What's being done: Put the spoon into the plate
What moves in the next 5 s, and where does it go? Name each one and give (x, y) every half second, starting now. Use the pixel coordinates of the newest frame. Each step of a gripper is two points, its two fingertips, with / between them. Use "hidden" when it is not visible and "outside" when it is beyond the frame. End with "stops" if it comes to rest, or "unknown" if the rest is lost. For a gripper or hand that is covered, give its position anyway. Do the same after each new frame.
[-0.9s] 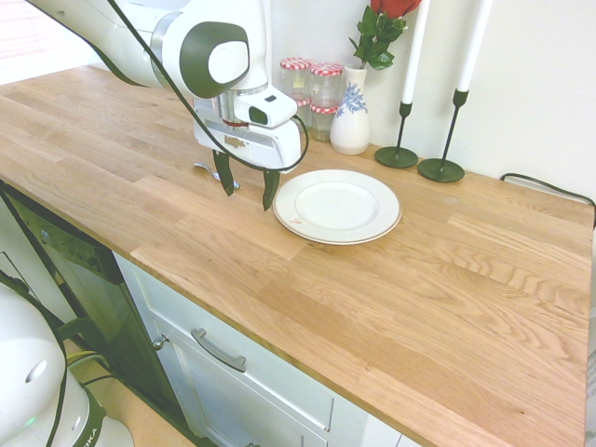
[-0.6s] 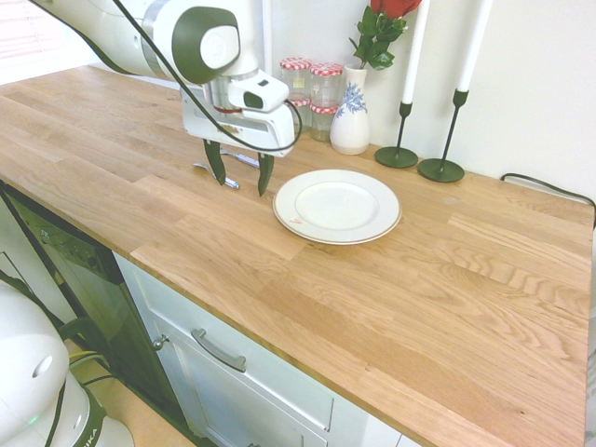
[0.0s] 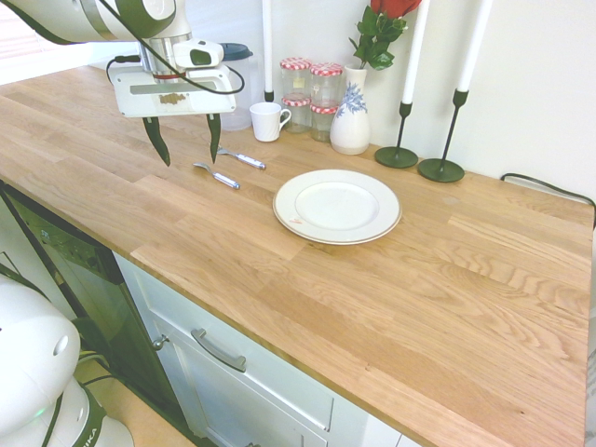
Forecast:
metal spoon with white handle: (217, 175) (217, 175) (217, 175) (217, 175) (217, 175) (217, 175) (216, 175) (212, 175) (207, 173) (214, 159) (244, 122)
gripper: (216, 155)/(175, 159) (221, 158)/(185, 171) (227, 162)/(195, 175) (230, 162)/(199, 172) (233, 171)/(202, 181) (233, 174)/(201, 184) (231, 176)/(201, 186) (220, 182)/(207, 187) (214, 185)/(211, 186) (217, 159)/(215, 160) (228, 117)/(226, 118)

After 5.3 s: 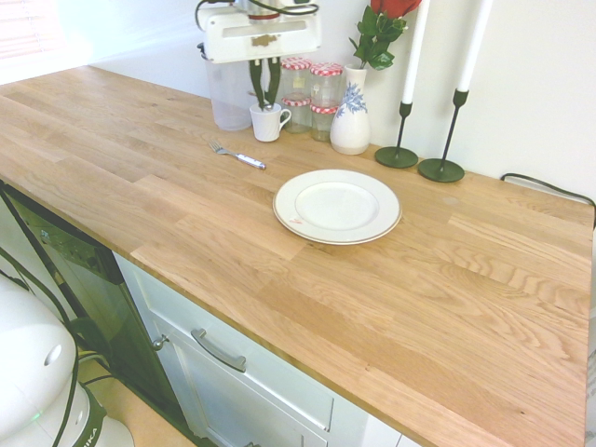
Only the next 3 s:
metal spoon with white handle: (261, 102) (312, 126) (320, 154) (325, 182) (329, 206) stops
gripper: (268, 104)/(266, 104) (319, 130)/(317, 130) (342, 180)/(340, 179) (335, 201)/(334, 200) (322, 212)/(320, 211) (319, 213)/(318, 212) (320, 199)/(311, 193)

